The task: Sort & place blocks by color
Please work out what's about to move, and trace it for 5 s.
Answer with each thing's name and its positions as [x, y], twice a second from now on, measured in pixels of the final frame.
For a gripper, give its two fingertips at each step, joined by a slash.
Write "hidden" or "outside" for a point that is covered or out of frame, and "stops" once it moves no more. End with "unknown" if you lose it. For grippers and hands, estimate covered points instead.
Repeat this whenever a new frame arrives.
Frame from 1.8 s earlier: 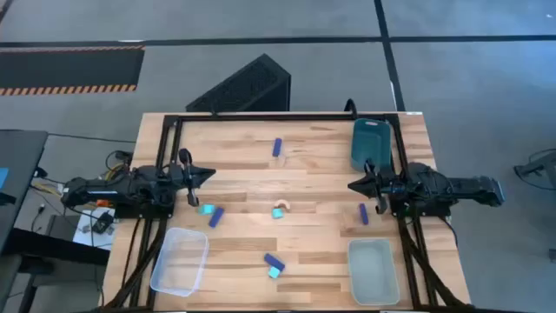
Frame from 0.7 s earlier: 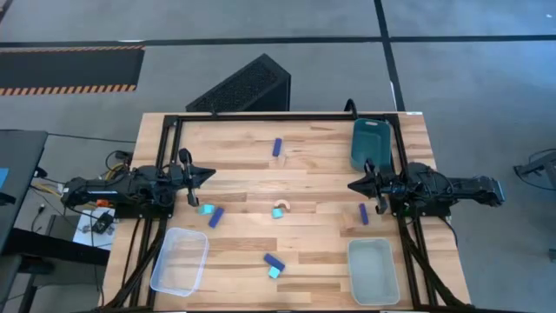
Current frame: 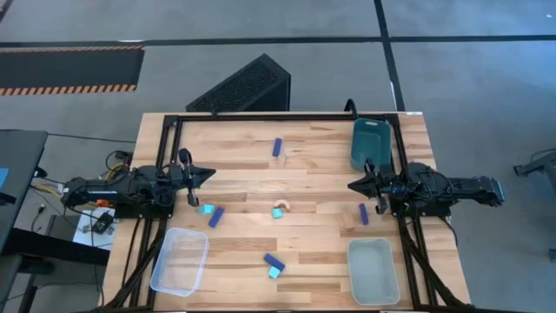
robot's left gripper: [217, 172]/[217, 172] [217, 172]/[217, 172] [208, 153]/[208, 153] [195, 138]/[195, 138] [209, 143]/[210, 143] [211, 137]/[215, 140] [224, 129]/[228, 133] [234, 130]/[238, 137] [234, 133]/[238, 139] [230, 136]/[235, 141] [236, 148]/[239, 154]
robot's right gripper: [348, 188]/[347, 186] [348, 188]/[347, 186] [348, 188]/[347, 186] [362, 146]/[363, 145] [364, 135]/[365, 135] [357, 123]/[357, 123] [336, 127]/[337, 127] [320, 162]/[321, 161] [336, 200]/[339, 199] [336, 214]/[347, 210] [363, 221]/[376, 218]

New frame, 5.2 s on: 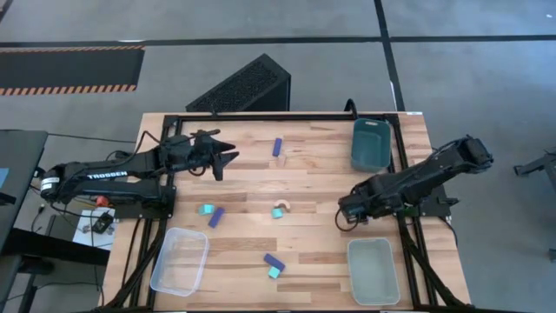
dark blue rectangular block: [363, 214] [363, 214] [365, 216] [361, 213] [340, 195] [288, 191] [239, 210] [213, 222] [193, 232] [193, 239] [195, 240]
robot's left gripper: [236, 147]/[239, 152] [235, 148]/[239, 153] [234, 145]/[238, 151] [235, 147]/[238, 152] [230, 162]/[234, 166] [217, 191]/[220, 193] [210, 180]/[213, 184] [207, 186]/[209, 191] stops
robot's right gripper: [365, 217]/[377, 214] [360, 210]/[371, 208] [363, 212]/[373, 210] [357, 212]/[360, 211] [329, 191]/[332, 190] [281, 191]/[282, 189] [233, 210]/[234, 207] [200, 224]/[202, 221] [188, 230]/[188, 226] [188, 240]/[189, 235] [191, 241]/[192, 237]

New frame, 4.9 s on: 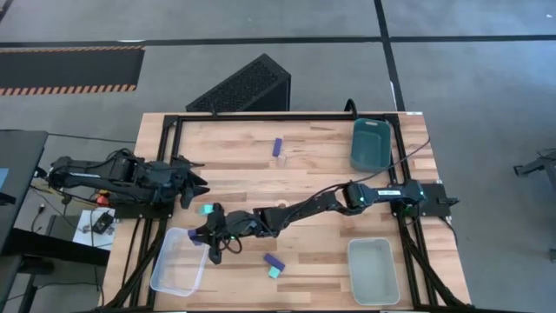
dark blue rectangular block: [195, 237] [195, 252] [192, 253] [188, 255] stops
robot's left gripper: [208, 184]/[210, 189] [208, 183]/[210, 188] [209, 181]/[211, 186] [208, 181]/[211, 184] [234, 188]/[235, 192] [244, 210]/[245, 216] [242, 223]/[242, 232] [234, 227]/[235, 237] [231, 225]/[232, 234] [228, 224]/[229, 233] [227, 224]/[228, 233]
robot's right gripper: [190, 239]/[190, 235] [191, 237]/[193, 225] [209, 211]/[214, 200] [240, 231]/[243, 222] [269, 265]/[269, 253] [274, 272]/[276, 258] [266, 270]/[271, 257] [270, 254]/[278, 240] [280, 247]/[285, 242] [293, 235]/[294, 234] [287, 251]/[300, 247]

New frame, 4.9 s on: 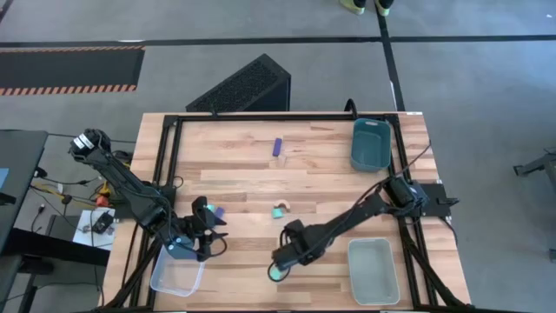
dark blue rectangular block: hidden hidden [288, 259] [273, 250] [245, 243] [218, 235] [195, 228] [190, 224] [185, 220] stops
robot's left gripper: [227, 224]/[228, 233] [224, 228]/[225, 237] [221, 230]/[221, 239] [221, 230]/[222, 238] [211, 185]/[213, 194] [208, 172]/[212, 179] [221, 187]/[225, 193] [222, 180]/[227, 186] [223, 173]/[228, 179] [222, 167]/[227, 173] [223, 168]/[228, 174]
robot's right gripper: [291, 250]/[303, 245] [279, 256]/[291, 253] [285, 250]/[289, 249] [261, 249]/[265, 246] [213, 236]/[214, 231] [193, 244]/[191, 239] [193, 238]/[189, 223] [213, 220]/[212, 208] [211, 217]/[208, 204] [219, 213]/[218, 206] [238, 214]/[237, 210]

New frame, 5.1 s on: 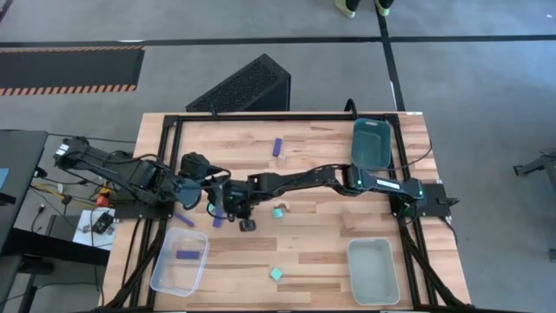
dark blue rectangular block: [218, 217] [226, 218] [238, 218] [242, 218] [240, 222] [234, 230] [227, 238] [215, 241] [198, 241] [184, 242] [183, 247]
robot's left gripper: [223, 169]/[228, 174] [223, 171]/[228, 177] [222, 168]/[228, 174] [219, 166]/[224, 172] [215, 157]/[221, 162] [214, 150]/[220, 154] [230, 154]/[235, 158] [213, 155]/[217, 161] [203, 161]/[207, 168] [203, 161]/[208, 168] [210, 158]/[215, 164]
robot's right gripper: [231, 216]/[230, 212] [218, 219]/[218, 218] [238, 218]/[237, 216] [238, 220]/[228, 210] [245, 220]/[234, 208] [243, 219]/[239, 208] [238, 232]/[238, 228] [200, 251]/[200, 245] [191, 246]/[189, 238] [192, 245]/[190, 229] [231, 222]/[230, 210]

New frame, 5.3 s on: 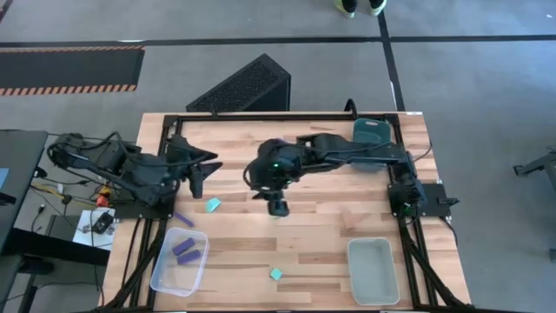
dark blue rectangular block: [277, 147] hidden hidden [277, 147] [277, 147] hidden hidden [304, 170] hidden hidden hidden
small natural wood block: hidden hidden hidden [281, 161] [281, 161] [285, 162] [298, 173] [308, 181] hidden hidden hidden
robot's left gripper: [218, 155]/[222, 162] [239, 167]/[245, 174] [244, 134]/[249, 140] [259, 91]/[263, 97] [258, 93]/[261, 99] [256, 91]/[260, 97] [250, 87]/[254, 92] [247, 83]/[251, 88] [247, 82]/[251, 86] [255, 77]/[259, 81] [262, 81]/[266, 87]
robot's right gripper: [255, 199]/[253, 190] [275, 174]/[274, 166] [265, 145]/[270, 141] [269, 148]/[272, 147] [274, 150]/[274, 150] [281, 156]/[281, 156] [306, 161]/[306, 161] [307, 167]/[310, 165] [309, 175]/[319, 173] [304, 182]/[314, 181] [292, 179]/[302, 178]

